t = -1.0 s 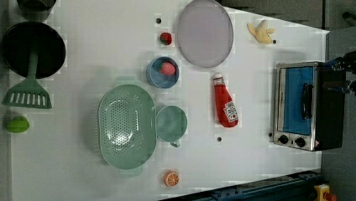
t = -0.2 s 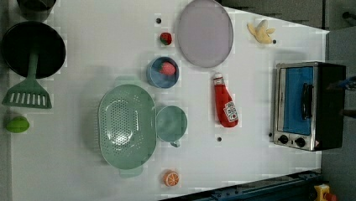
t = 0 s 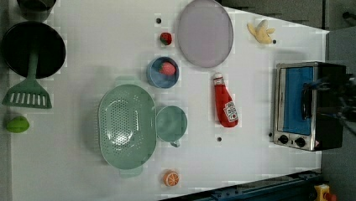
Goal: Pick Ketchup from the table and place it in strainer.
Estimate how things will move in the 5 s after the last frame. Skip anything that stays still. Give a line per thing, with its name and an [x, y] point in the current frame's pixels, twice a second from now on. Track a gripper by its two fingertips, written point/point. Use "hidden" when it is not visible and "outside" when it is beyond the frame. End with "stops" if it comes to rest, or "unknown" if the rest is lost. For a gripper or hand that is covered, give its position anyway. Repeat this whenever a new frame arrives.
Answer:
red ketchup bottle: [225, 103] [225, 103] [225, 103] [225, 103] [229, 104] [236, 107] [243, 109] [249, 96] [209, 112] [151, 134] [124, 140]
black two-finger gripper: [306, 87]/[318, 113] [267, 104]/[273, 112] [241, 109]/[245, 110] [225, 112]/[229, 112] [223, 114]/[229, 115] [230, 114]/[236, 115] [237, 115]/[244, 115] [244, 104]/[252, 106] [201, 122]/[212, 124] [141, 142]/[152, 143] [113, 143]/[125, 144]

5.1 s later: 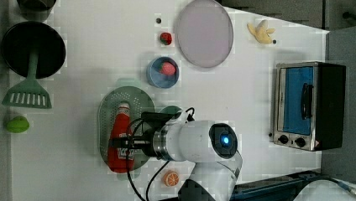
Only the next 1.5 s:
red ketchup bottle: [121, 141] [122, 133] stops
black two-finger gripper: [109, 143]/[121, 143] [140, 126]/[146, 129] [214, 111]/[238, 130] [293, 85]/[305, 112]

